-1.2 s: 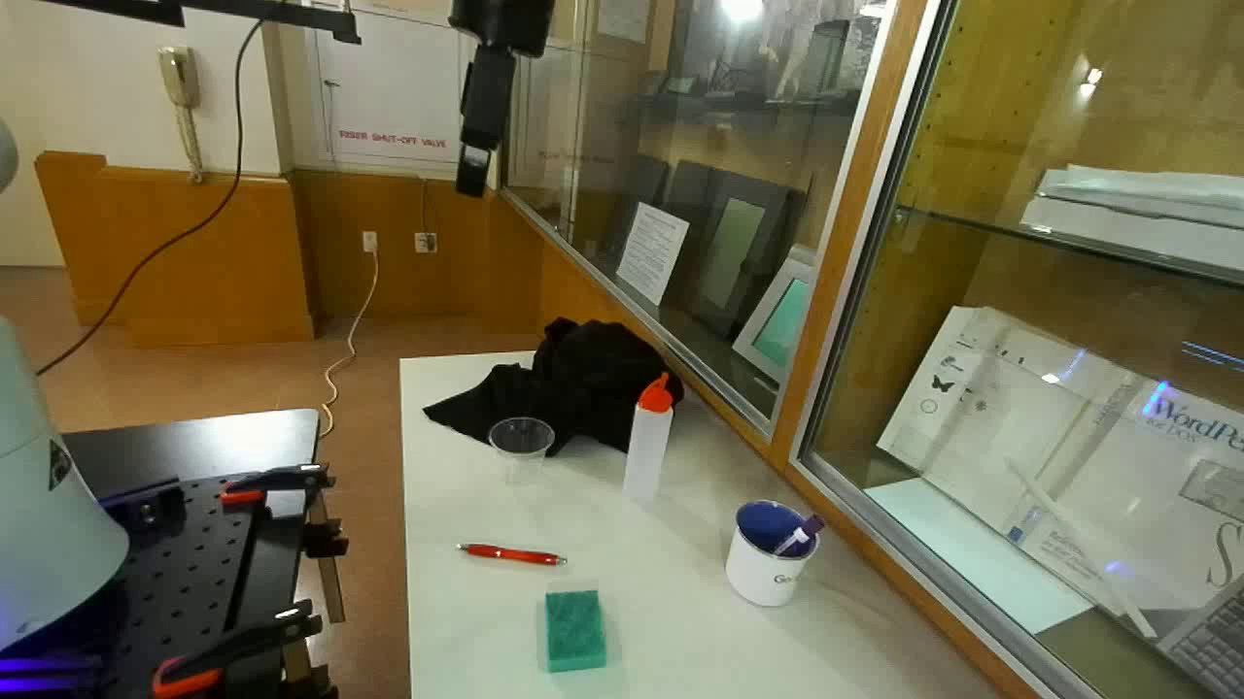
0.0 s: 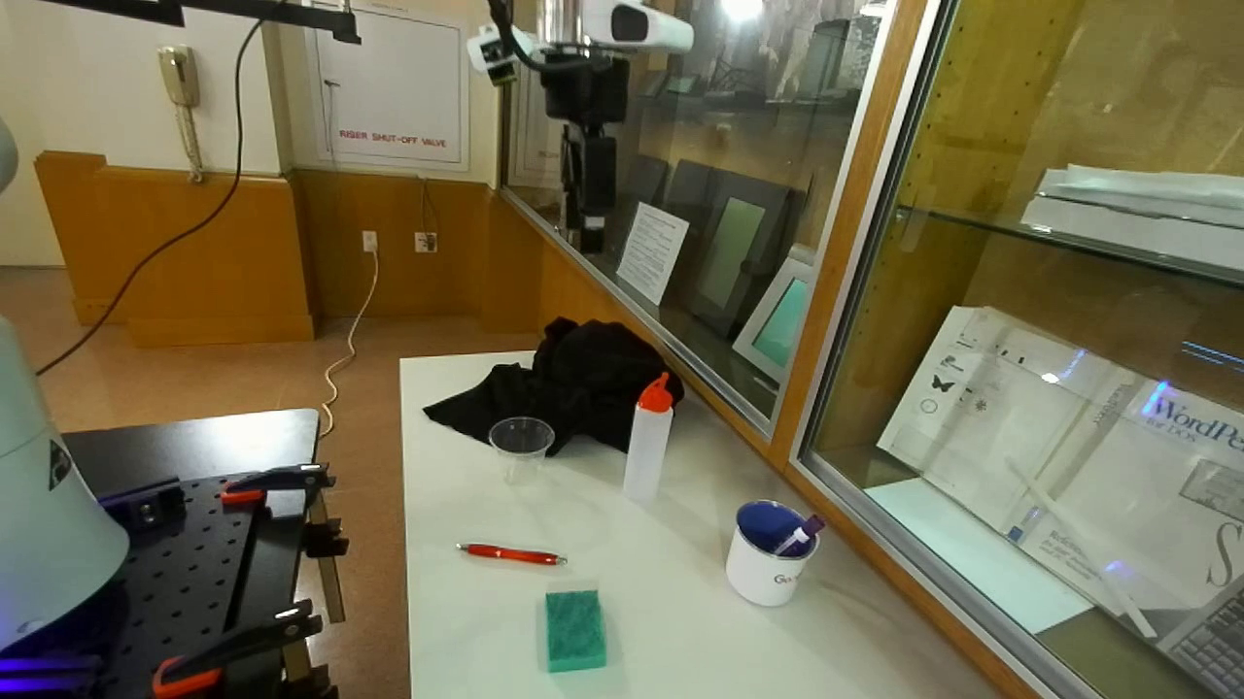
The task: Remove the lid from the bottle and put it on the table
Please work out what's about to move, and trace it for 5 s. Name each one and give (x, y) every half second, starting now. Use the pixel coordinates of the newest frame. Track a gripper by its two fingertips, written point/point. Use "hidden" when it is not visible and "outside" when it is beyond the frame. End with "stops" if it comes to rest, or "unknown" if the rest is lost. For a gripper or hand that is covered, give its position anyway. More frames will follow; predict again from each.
orange bottle lid: (657, 394) (657, 394) (657, 394) (657, 394) (657, 394) (658, 398) (659, 397) (661, 386) (667, 369) (656, 379) (653, 380)
translucent plastic bottle: (647, 450) (647, 450) (647, 450) (647, 450) (647, 450) (650, 453) (652, 453) (657, 443) (666, 425) (629, 439) (588, 479)
gripper: (593, 250)/(577, 228) (638, 322)/(618, 293) (650, 364)/(633, 332) (657, 379)/(643, 347) (667, 388)/(653, 357) (663, 396)/(656, 381) (659, 392)/(657, 388) (659, 378)/(658, 375) (668, 359)/(666, 356) (652, 374)/(651, 371) (652, 375)/(651, 371)

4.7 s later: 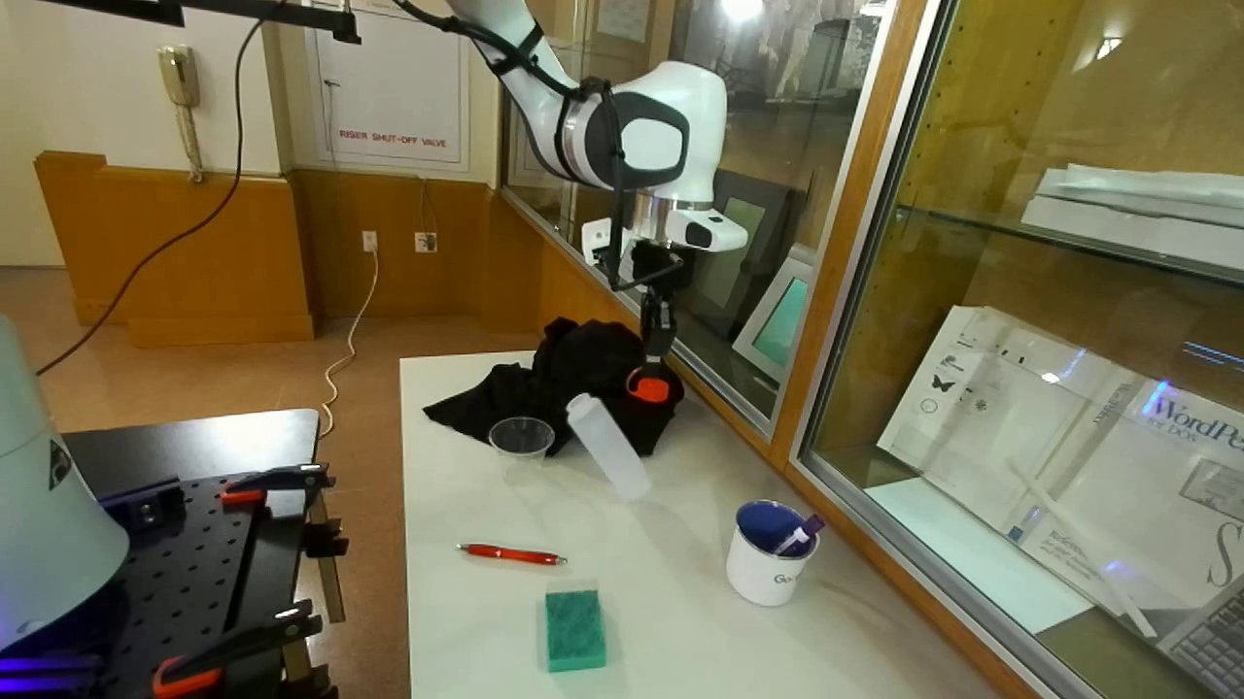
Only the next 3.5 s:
orange bottle lid: (649, 384) (655, 377) (680, 354) (728, 434) (731, 560) (721, 592) (724, 670) (727, 680)
translucent plastic bottle: (608, 447) (577, 496) (574, 533) (578, 523) (587, 500) (585, 504) (578, 523) (579, 523)
gripper: (651, 376)/(650, 372) (655, 369)/(654, 365) (679, 330)/(679, 327) (735, 410)/(736, 406) (729, 543)/(732, 537) (721, 567)/(724, 561) (724, 664)/(729, 657) (750, 678)/(776, 641)

